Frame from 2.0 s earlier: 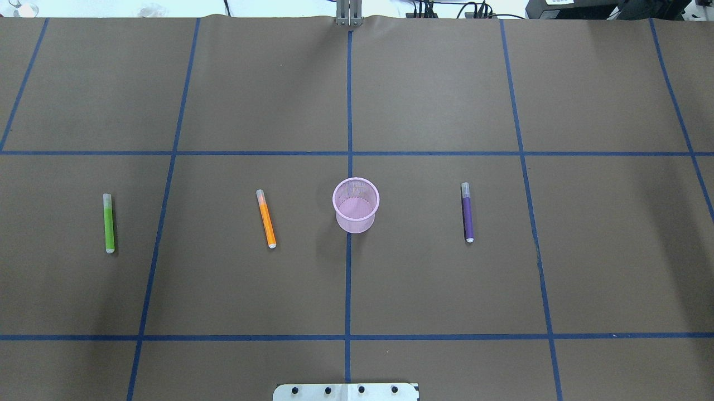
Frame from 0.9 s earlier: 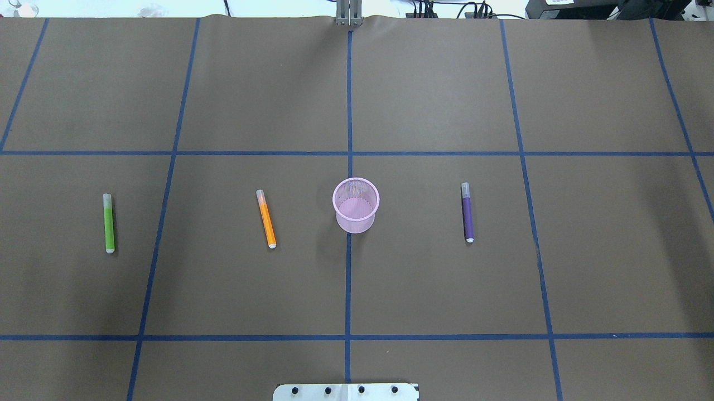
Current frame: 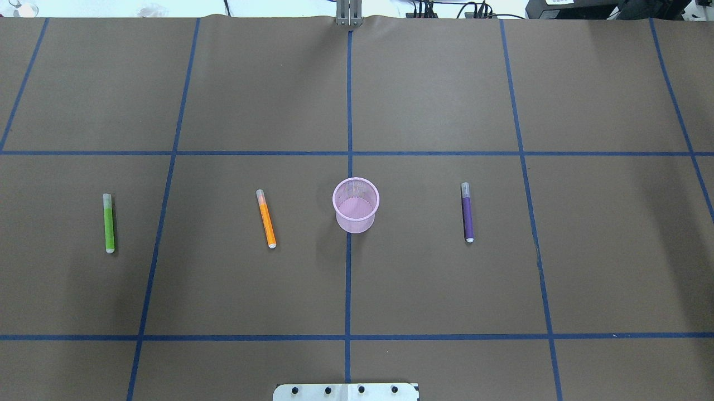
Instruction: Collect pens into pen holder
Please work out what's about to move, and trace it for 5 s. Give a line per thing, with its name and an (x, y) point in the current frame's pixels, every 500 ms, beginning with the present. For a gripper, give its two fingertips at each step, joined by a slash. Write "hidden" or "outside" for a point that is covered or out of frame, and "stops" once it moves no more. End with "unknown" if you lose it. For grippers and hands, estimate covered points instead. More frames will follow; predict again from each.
green pen: (109, 224) (109, 224) (109, 224) (109, 224) (109, 224) (109, 224) (109, 224) (112, 221) (132, 191) (159, 132) (183, 99)
robot's left gripper: outside outside/(16, 151) (44, 182)/(88, 172) (74, 204)/(118, 194) (86, 208)/(125, 200) (95, 208)/(124, 202) (104, 209)/(117, 206) (108, 208)/(116, 206) (127, 172)/(135, 171) (166, 100)/(174, 99) (190, 64)/(198, 64)

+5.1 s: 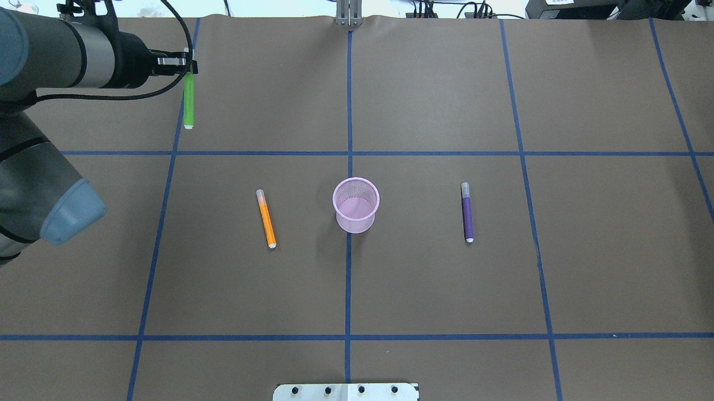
green pen: (189, 90) (199, 76) (200, 75) (200, 75) (200, 75) (200, 76) (200, 76) (200, 76) (208, 78) (234, 85) (300, 121)
robot's left gripper: (192, 60)/(201, 60) (198, 54)/(206, 54) (199, 54)/(207, 54) (199, 54)/(207, 54) (199, 55)/(207, 55) (199, 55)/(207, 55) (199, 55)/(208, 55) (199, 55)/(207, 55) (201, 53)/(209, 53) (229, 58)/(238, 58) (304, 101)/(312, 102)

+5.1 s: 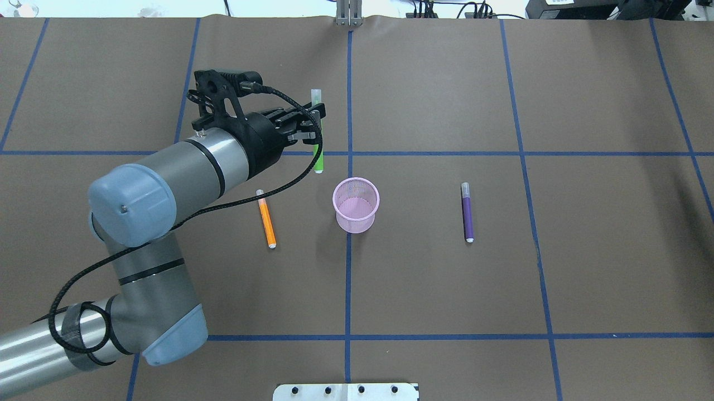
green pen: (318, 131) (344, 152) (351, 169) (352, 174) (352, 184) (353, 194) stops
yellow pen: hidden hidden hidden hidden hidden (682, 65) (650, 60) (597, 52) (530, 66) (483, 85) (475, 87)
robot's left gripper: (315, 107)/(323, 108) (342, 132)/(349, 133) (349, 149)/(356, 151) (349, 153)/(356, 154) (347, 149)/(371, 154) (339, 139)/(377, 145) (294, 142)/(336, 138) (246, 169)/(290, 162) (237, 193)/(280, 182) (242, 195)/(282, 184) (248, 207)/(283, 198)
robot's right gripper: outside outside outside (713, 87)/outside (712, 79)/outside (690, 61)/(695, 60) (650, 38)/(655, 35) (575, 35)/(581, 32) (503, 59)/(509, 56) (475, 74)/(481, 71) (469, 76)/(475, 73)

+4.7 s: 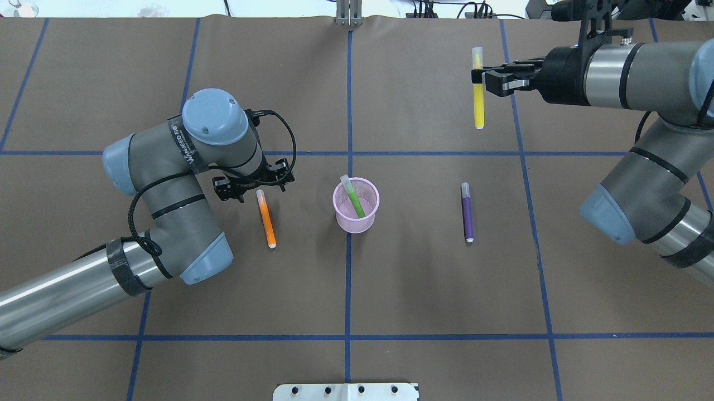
orange pen: (267, 218) (267, 218) (267, 218) (267, 219) (269, 212) (263, 178) (253, 155) (243, 145) (233, 135) (235, 132) (236, 129)
yellow pen: (479, 88) (473, 87) (470, 89) (470, 89) (462, 88) (427, 95) (396, 115) (374, 141) (353, 167) (353, 178) (353, 188)
robot's left gripper: (245, 199)/(282, 189) (250, 212)/(282, 204) (257, 213)/(275, 209) (261, 212)/(271, 210) (266, 211)/(274, 209) (258, 161)/(266, 159) (244, 130)/(252, 128) (232, 124)/(240, 122) stops
robot's right gripper: (472, 76)/(478, 73) (466, 75)/(472, 73) (464, 76)/(470, 74) (464, 76)/(470, 74) (459, 75)/(465, 73) (416, 82)/(422, 79) (366, 110)/(373, 107) (345, 141)/(352, 138) (345, 158)/(352, 155) (351, 167)/(357, 164) (345, 166)/(360, 159)

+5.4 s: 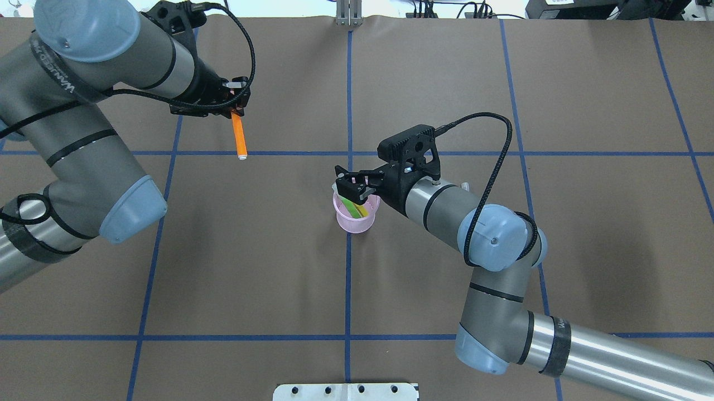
orange pen: (238, 127) (251, 91) (297, 112) (328, 129) (341, 145) (352, 158) (359, 166) (362, 169) (362, 172) (362, 184) (363, 194)
robot's left gripper: (233, 114)/(242, 112) (243, 68)/(252, 67) (293, 89)/(302, 90) (328, 117)/(337, 118) (337, 130)/(345, 131) (353, 149)/(361, 150) (360, 154)/(368, 155) (360, 156)/(368, 158) (359, 160)/(367, 161) (356, 159)/(374, 162) (349, 150)/(393, 158)
robot's right gripper: (338, 168)/(375, 152) (361, 148)/(400, 139) (432, 133)/(473, 135) (460, 142)/(502, 146) (459, 144)/(502, 147) (454, 155)/(496, 158) (447, 171)/(488, 172) (446, 175)/(486, 176) stops

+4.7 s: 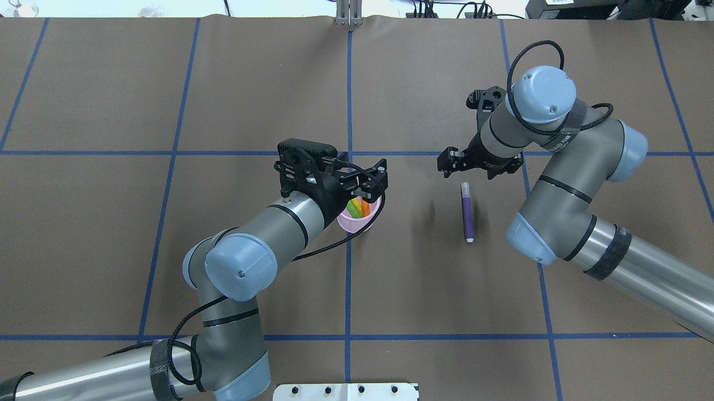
robot's left gripper: (352, 156)/(385, 162) (347, 142)/(391, 150) (333, 119)/(376, 125) (295, 104)/(338, 105) (282, 99)/(325, 99) (280, 96)/(323, 96) stops
robot's right gripper: (446, 175)/(486, 177) (446, 182)/(485, 183) (447, 187)/(486, 188) (446, 190)/(485, 191) (446, 195)/(485, 196) (446, 199)/(484, 200) (450, 201)/(480, 202) (451, 203)/(476, 204) (450, 204)/(474, 205) (452, 204)/(473, 205) (456, 204)/(470, 204)

